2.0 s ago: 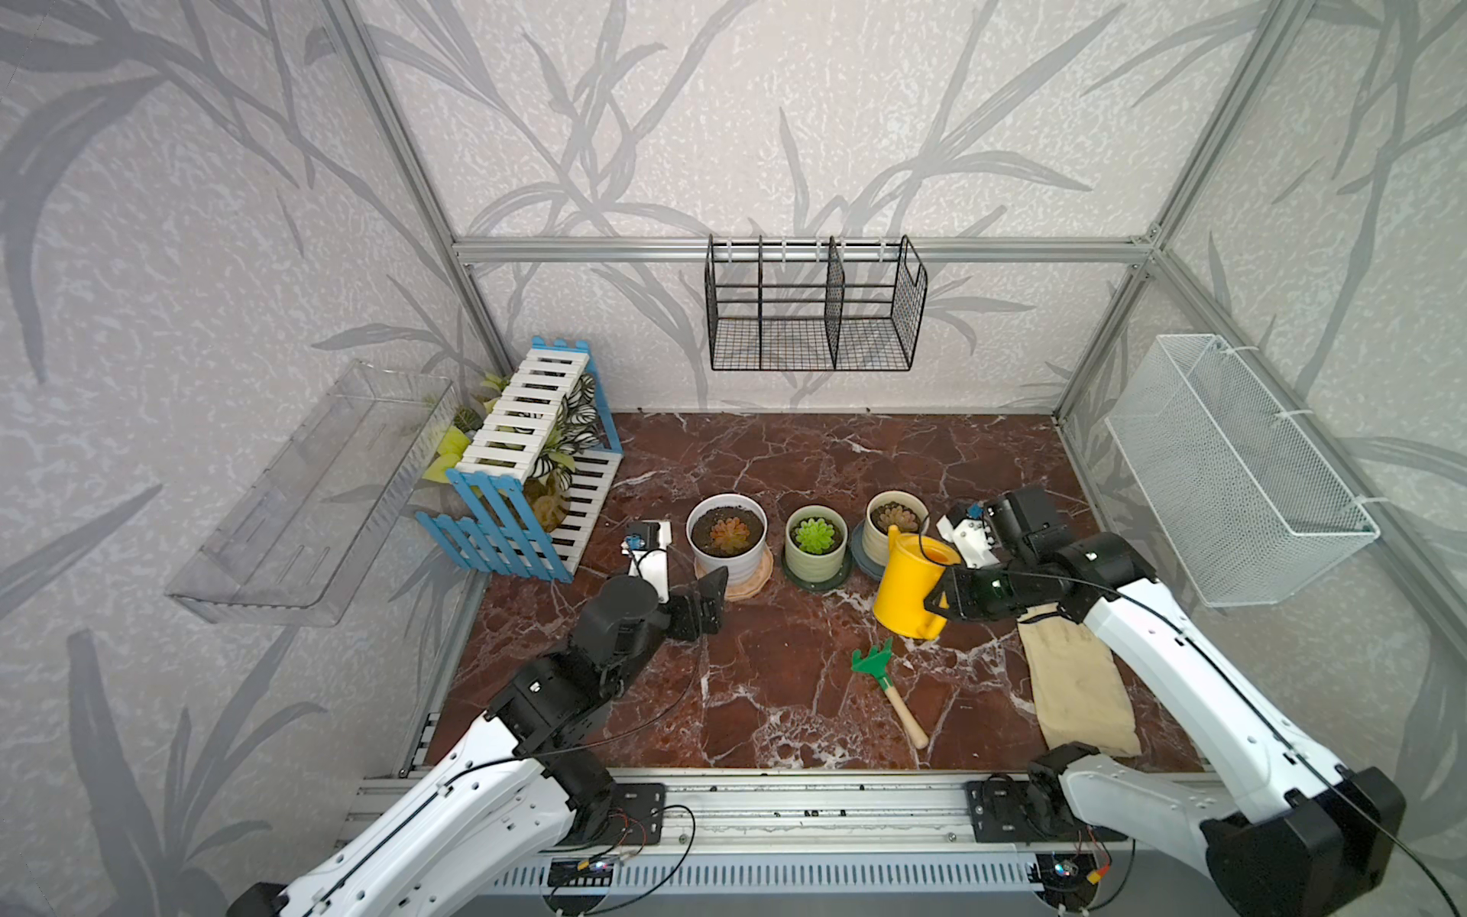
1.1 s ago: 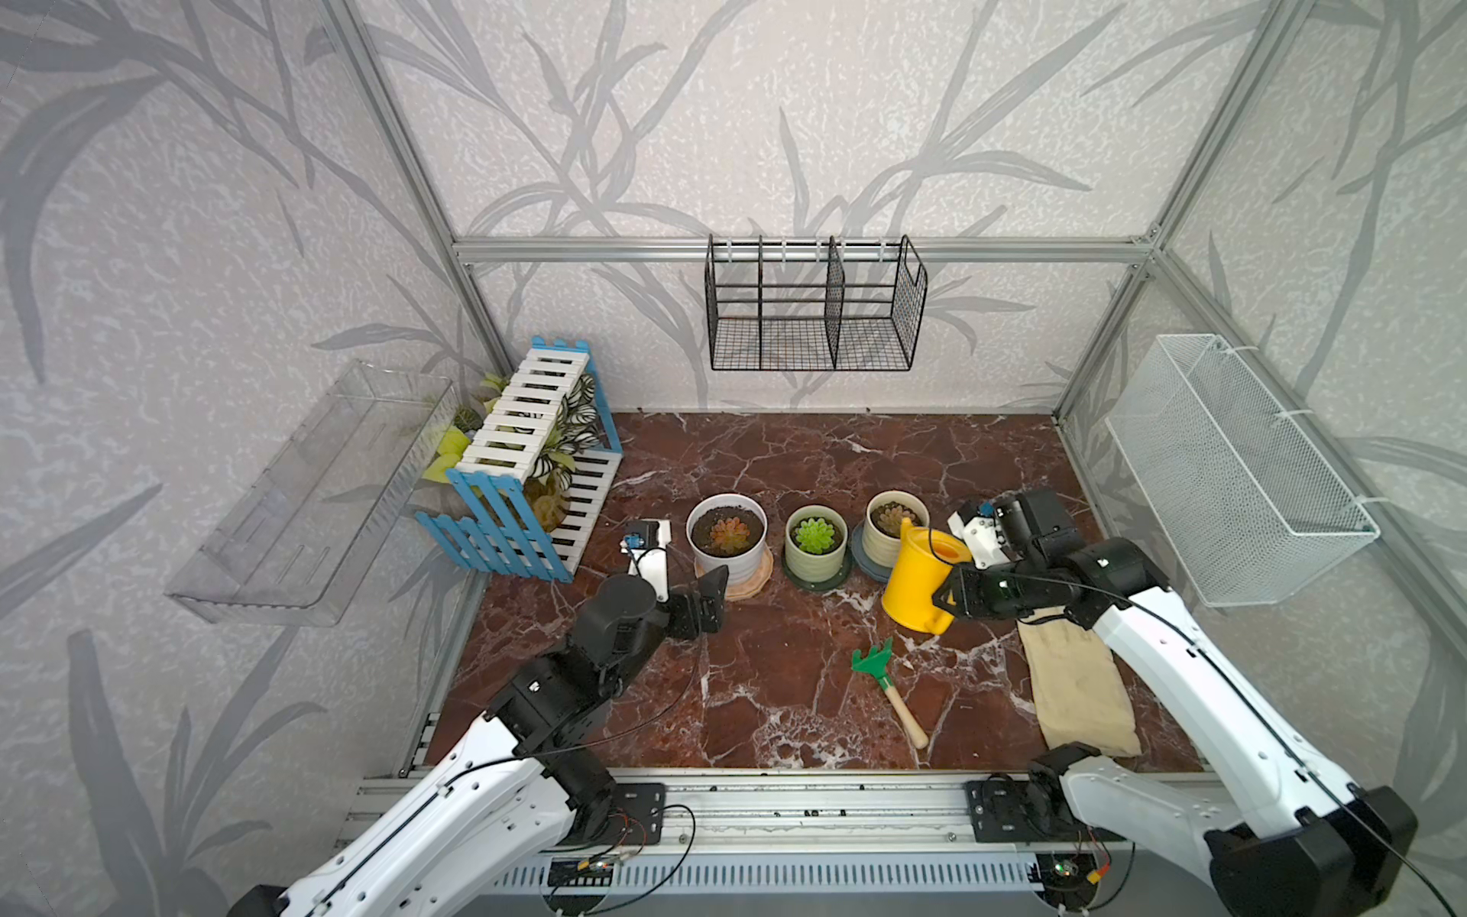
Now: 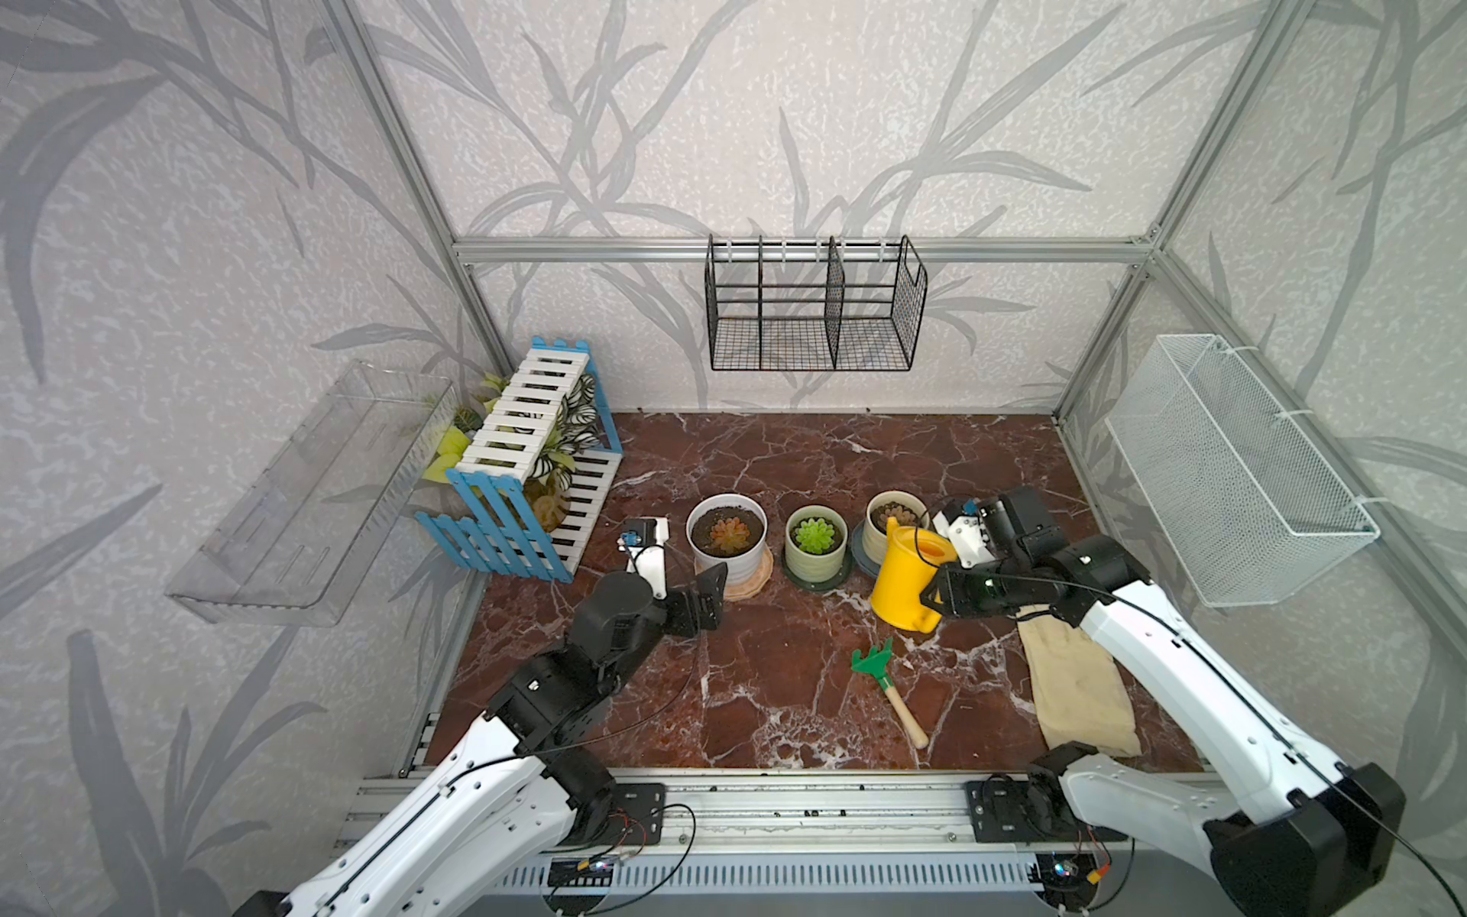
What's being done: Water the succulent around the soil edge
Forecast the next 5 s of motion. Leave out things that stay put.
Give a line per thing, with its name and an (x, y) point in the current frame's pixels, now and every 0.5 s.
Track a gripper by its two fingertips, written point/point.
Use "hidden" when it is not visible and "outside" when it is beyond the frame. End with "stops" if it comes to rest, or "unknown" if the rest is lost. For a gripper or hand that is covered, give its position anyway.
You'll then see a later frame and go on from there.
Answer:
yellow watering can: (910, 578) (903, 580) (876, 582) (861, 599) (851, 605) (862, 602) (855, 607) (852, 602) (855, 594) stops
robot's right gripper: (922, 598)/(929, 598) (915, 600)/(923, 600) (892, 606)/(899, 604) (878, 622)/(884, 621) (861, 627)/(868, 625) (882, 619)/(890, 618) (869, 630)/(876, 628) (862, 625)/(869, 623) (869, 617)/(876, 615) stops

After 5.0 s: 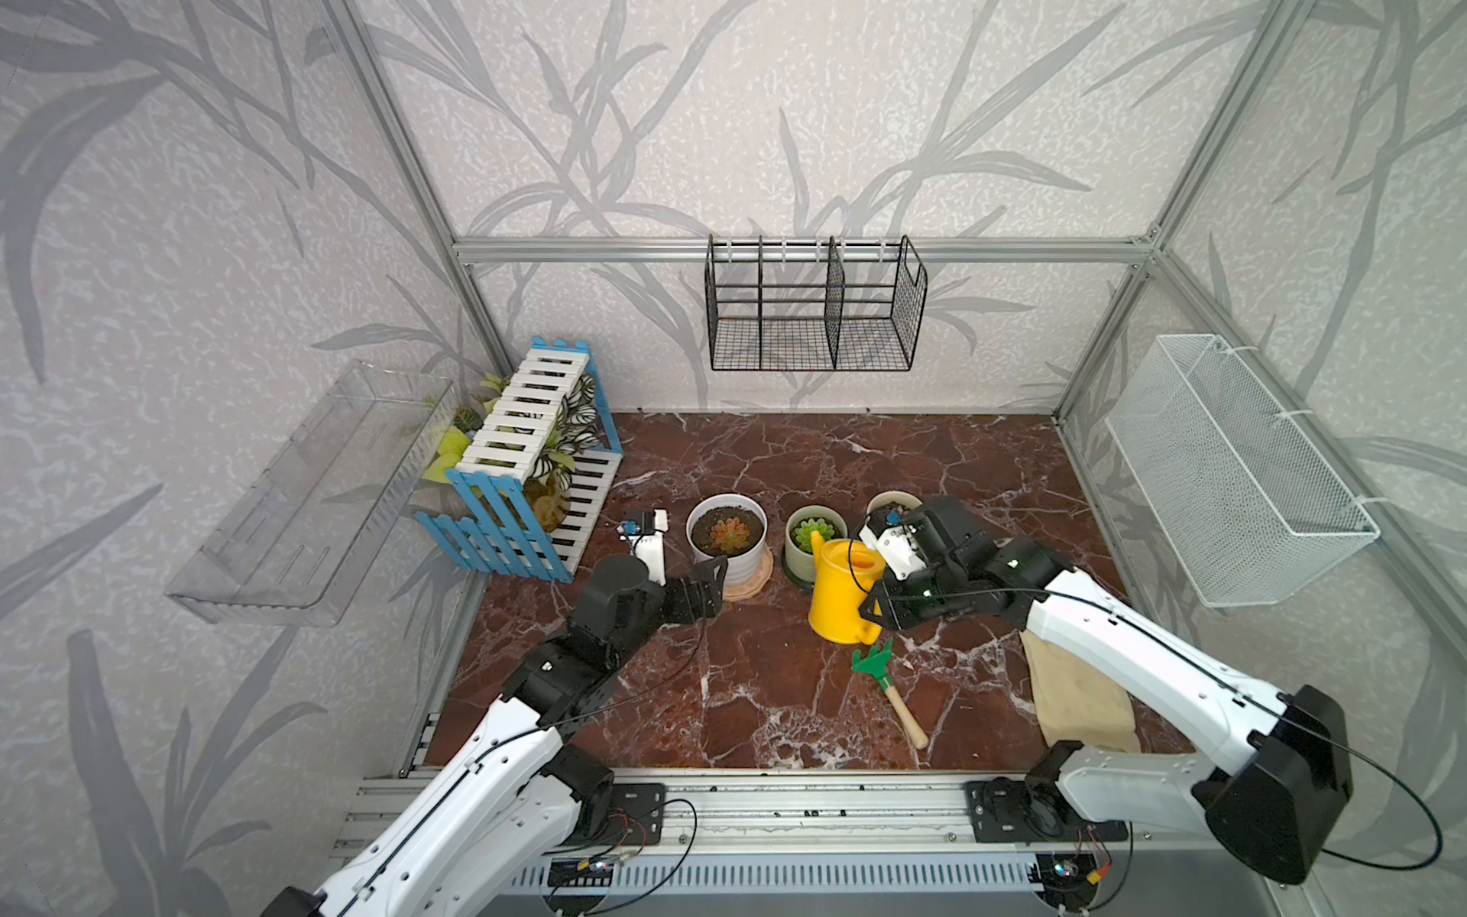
yellow watering can: (846, 589) (823, 612) (796, 647) (782, 655) stops
robot's left gripper: (668, 559)/(723, 561) (666, 558)/(721, 560) (665, 558)/(720, 559) (662, 558)/(718, 557) (653, 557)/(709, 552) (651, 510)/(710, 508) (601, 484)/(660, 474) (600, 506)/(657, 503) (591, 512)/(647, 511) (601, 522)/(655, 524) (601, 529)/(656, 532)
robot's right gripper: (860, 613)/(867, 610) (857, 621)/(863, 618) (823, 679)/(828, 672) (807, 685)/(820, 667) (813, 674)/(851, 627) (829, 617)/(879, 580) (849, 607)/(902, 576) (849, 599)/(903, 571) (850, 601)/(904, 573) (860, 581)/(916, 560) (871, 569)/(928, 553)

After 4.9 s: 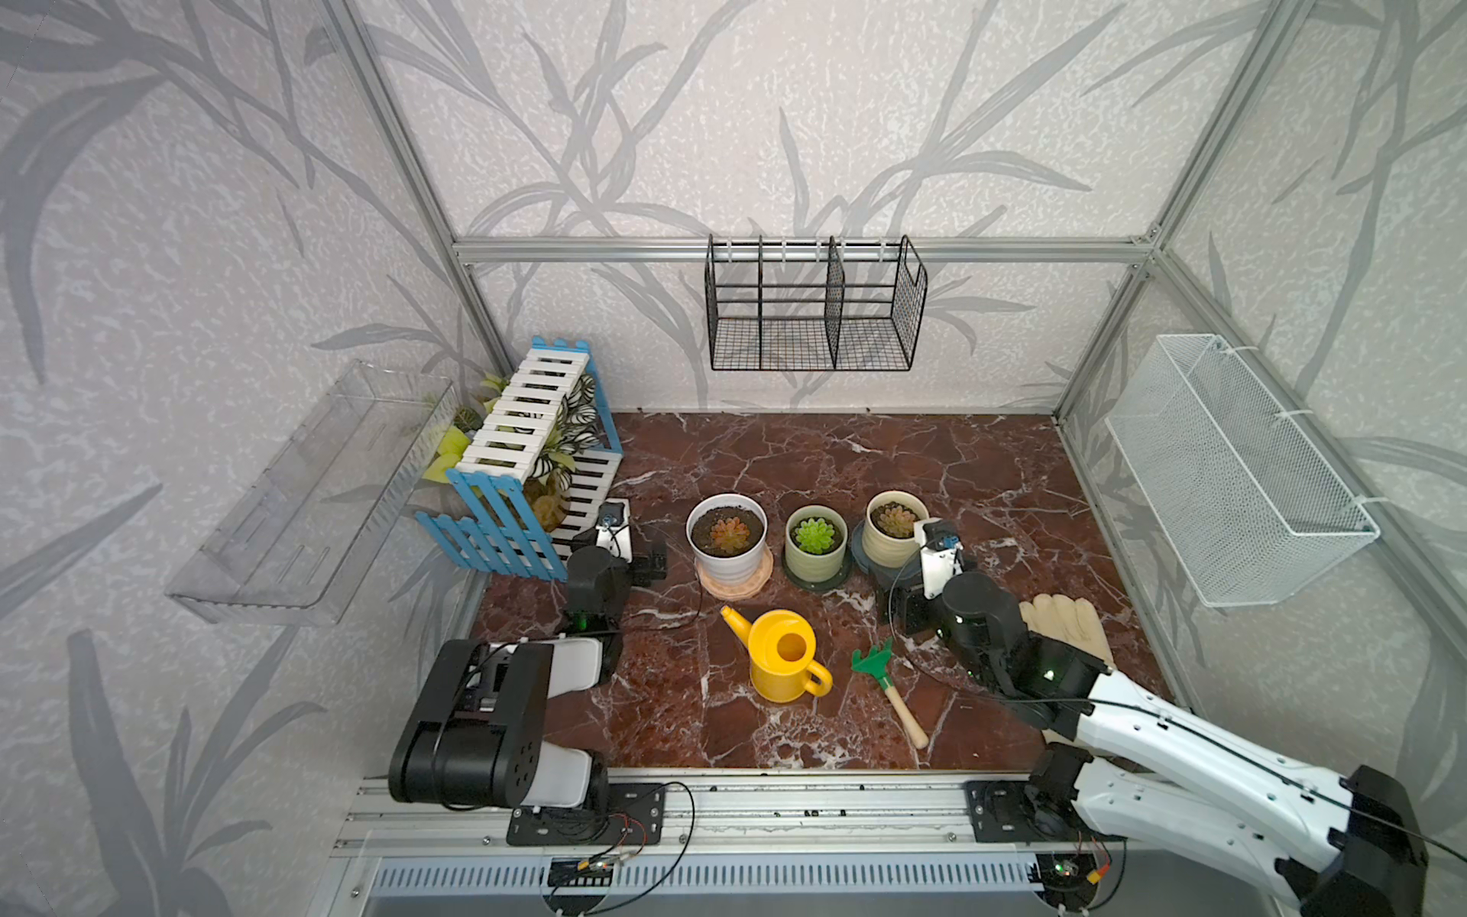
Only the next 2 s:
robot's right gripper: (871, 569)/(928, 553) (918, 524)/(981, 519) (978, 533)/(1037, 539) stops

